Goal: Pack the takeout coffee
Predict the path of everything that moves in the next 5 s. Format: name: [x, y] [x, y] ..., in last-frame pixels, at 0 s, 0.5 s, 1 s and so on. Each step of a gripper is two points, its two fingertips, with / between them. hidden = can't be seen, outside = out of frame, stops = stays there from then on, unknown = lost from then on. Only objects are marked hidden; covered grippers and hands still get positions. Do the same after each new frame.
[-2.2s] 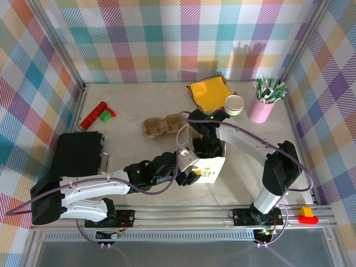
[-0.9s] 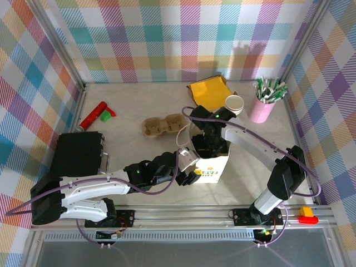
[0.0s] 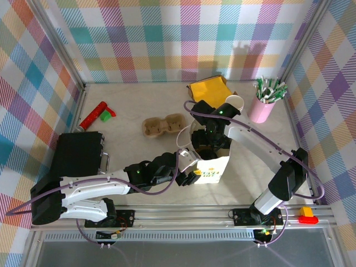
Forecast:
robot's left gripper: [190, 157]/[199, 170] [189, 157]/[199, 170] [189, 157]/[198, 170] [186, 150]/[197, 165] [167, 130]/[183, 143] [143, 119]/[161, 125] [146, 122]/[163, 129] [152, 122]/[168, 129] [154, 123]/[170, 130] stops
robot's right gripper: [198, 146]/[219, 146] [198, 138]/[219, 138] [199, 128]/[220, 129] [222, 106]/[244, 109] [254, 88]/[276, 95] [275, 86]/[292, 95] [272, 88]/[283, 94] [269, 87]/[279, 92] [266, 84]/[272, 87] [262, 82]/[268, 86] [264, 84]/[265, 85]

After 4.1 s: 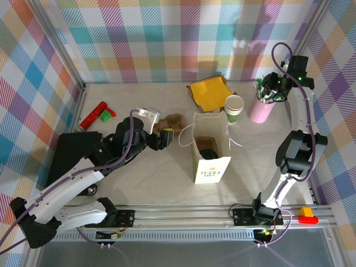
white wrapped straw: [265, 97] [266, 95] [266, 92] [267, 90] [253, 98] [239, 107] [228, 116] [217, 126] [210, 131] hidden hidden
robot's left gripper: [154, 123]/[170, 130] [155, 124]/[171, 131] [155, 124]/[171, 131] [150, 123]/[166, 131] [144, 128]/[159, 135] [143, 130]/[158, 138] [144, 131]/[159, 138] [148, 133]/[163, 140] [168, 132]/[181, 135] [184, 129]/[196, 130] [188, 126]/[193, 127]
robot's right gripper: [265, 83]/[272, 86] [261, 83]/[267, 86] [264, 84]/[264, 85] [274, 71]/[274, 71] [273, 73]/[273, 73] [258, 92]/[258, 92] [238, 106]/[238, 106] [217, 116]/[217, 116] [208, 118]/[214, 117] [215, 110]/[225, 109] [217, 111]/[227, 110]

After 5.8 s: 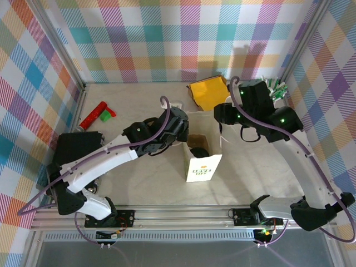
white paper bag: [202, 147] [186, 145] [168, 146] stops
coffee cup with black lid: [199, 155] [183, 154] [167, 155] stops
brown cardboard cup carrier: [198, 151] [181, 149] [167, 151] stops
white wrapped straw: [195, 150] [179, 149] [161, 150] stops
yellow napkin: [211, 93] [211, 93] [211, 93] [211, 93] [211, 93] [211, 93] [210, 93] [203, 91] [194, 88] [186, 85] [175, 105]
robot's left gripper: [183, 126]/[183, 126] [169, 123]/[169, 123] [154, 125]/[158, 124] [144, 126]/[153, 126] [135, 124]/[145, 124] [136, 124]/[145, 124] [134, 124]/[143, 124] [131, 123]/[141, 124] [132, 124]/[143, 125] [137, 131]/[148, 131] [125, 134]/[136, 132]
robot's right gripper: [217, 110]/[227, 109] [209, 98]/[220, 97] [201, 91]/[211, 91] [199, 92]/[209, 91] [201, 95]/[212, 95] [202, 99]/[212, 99] [205, 100]/[210, 101] [206, 96]/[208, 97] [208, 70]/[209, 70] [188, 76]/[188, 77] [176, 110]/[176, 110]

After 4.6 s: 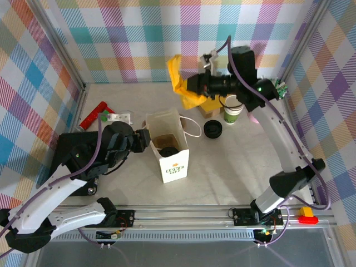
yellow napkin: [184, 85] [173, 110] [166, 126] [166, 136] [167, 139] stops
robot's left gripper: [135, 133]/[146, 132] [125, 134]/[135, 132] [125, 135]/[136, 133] [126, 136]/[136, 135] [123, 136]/[134, 134] [117, 133]/[132, 131] [101, 119]/[127, 114] [90, 134]/[111, 126] [94, 143]/[113, 135] [105, 137]/[124, 133] [107, 131]/[125, 127]
robot's right gripper: [183, 86]/[183, 87] [172, 115]/[172, 115] [165, 131]/[166, 132] [168, 143]/[169, 143] [166, 140]/[174, 139] [171, 123]/[187, 118] [228, 115]/[251, 116] [254, 131]/[275, 139] [245, 138]/[264, 141] [237, 130]/[256, 130] [232, 130]/[250, 129]

